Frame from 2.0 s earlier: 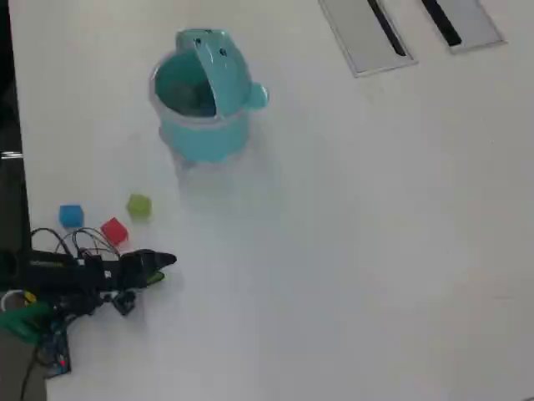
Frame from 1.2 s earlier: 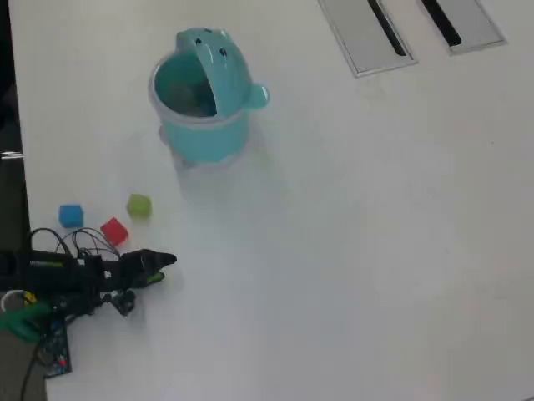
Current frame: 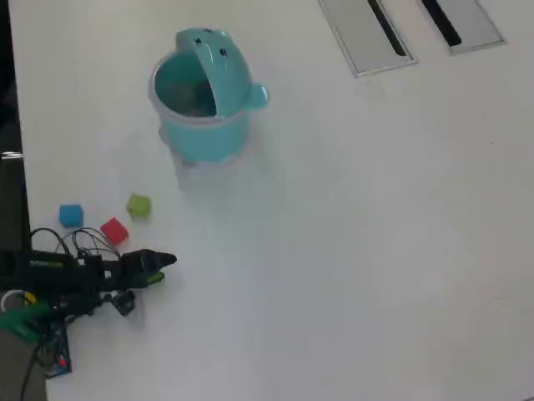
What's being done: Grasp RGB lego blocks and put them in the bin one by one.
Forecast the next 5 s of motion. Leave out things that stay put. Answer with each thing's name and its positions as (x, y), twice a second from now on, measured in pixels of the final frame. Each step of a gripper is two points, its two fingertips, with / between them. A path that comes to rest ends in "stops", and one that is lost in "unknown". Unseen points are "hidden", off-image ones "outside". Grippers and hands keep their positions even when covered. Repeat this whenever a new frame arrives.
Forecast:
gripper: (176, 261)/(165, 272) (178, 253)/(171, 266) (176, 234)/(178, 249) (170, 222)/(176, 239) (172, 211)/(179, 229) (171, 191)/(182, 211) (168, 205)/(178, 223) (125, 184)/(142, 194) (102, 215)/(122, 215) (104, 228)/(123, 223) (104, 233)/(122, 227)

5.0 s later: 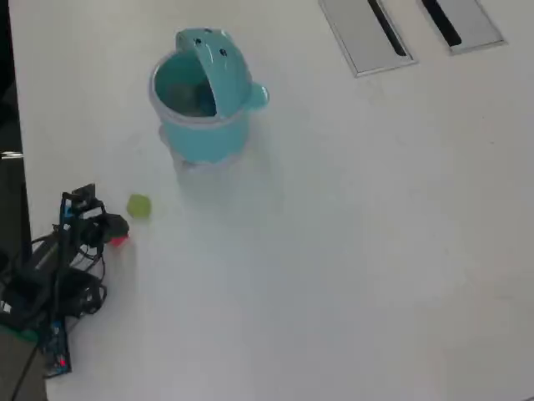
red block: (114, 231) (115, 232) (116, 233) (116, 215) (110, 165) (113, 116) hidden hidden hidden hidden (193, 114)
gripper: (104, 233)/(122, 227) (107, 233)/(124, 226) (113, 234)/(126, 229) (111, 228)/(123, 224) (108, 176)/(121, 176) (103, 117)/(117, 119) (132, 75)/(145, 79) (169, 70)/(181, 75) (175, 73)/(190, 79) (152, 95)/(168, 101) (137, 127)/(152, 132)

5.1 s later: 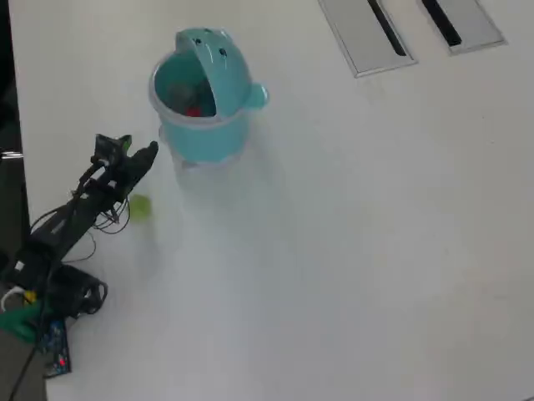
green block: (139, 206) (139, 206) (139, 206) (139, 206) (139, 206) (138, 206) (137, 205) (114, 153) (130, 107) (156, 66) (187, 106)
gripper: (136, 134)/(151, 139) (130, 161)/(146, 165) (128, 185)/(144, 189) (129, 197)/(145, 199) (129, 206)/(145, 208) (130, 205)/(146, 207) (135, 200)/(147, 201) (113, 160)/(126, 163) (89, 86)/(105, 89) (151, 54)/(165, 59) (169, 62)/(182, 67)

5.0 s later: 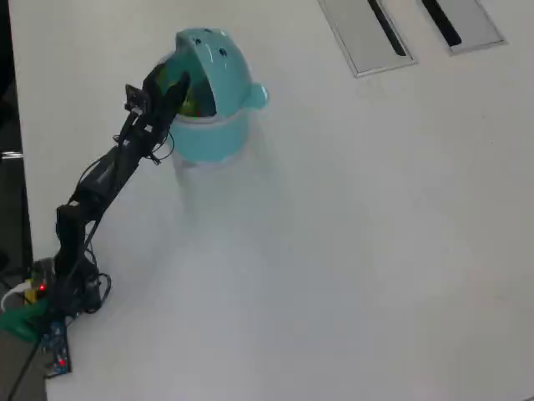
blue block: hidden hidden hidden hidden hidden hidden hidden hidden hidden (82, 109) (126, 69)
gripper: (169, 62)/(182, 67) (154, 75)/(168, 79) (105, 113)/(120, 115) (79, 162)/(95, 161) (78, 194)/(93, 192) (61, 205)/(78, 202) (56, 206)/(73, 202) (62, 211)/(76, 207) (54, 171)/(69, 169) (70, 86)/(86, 89) (116, 59)/(131, 63)

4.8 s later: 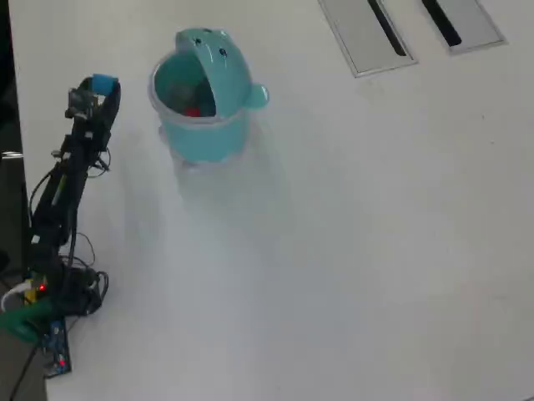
blue block: (103, 84) (159, 47) hidden hidden hidden hidden hidden hidden hidden hidden hidden
gripper: (97, 75)/(112, 79) (152, 34)/(166, 40) (165, 46)/(182, 54) (152, 45)/(171, 53) (132, 38)/(152, 47) (130, 35)/(153, 46) (148, 40)/(170, 54) (160, 44)/(181, 62) (177, 57)/(195, 78) (194, 79)/(209, 102) (192, 101)/(207, 124)

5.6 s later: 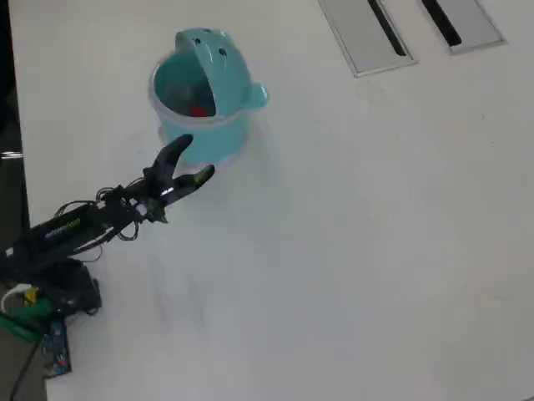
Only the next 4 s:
gripper: (196, 135)/(210, 157) (191, 178)/(203, 199) (176, 201)/(188, 220) (175, 223)/(183, 241) (173, 231)/(178, 249) (178, 239)/(178, 255) (175, 255)/(167, 270) stops

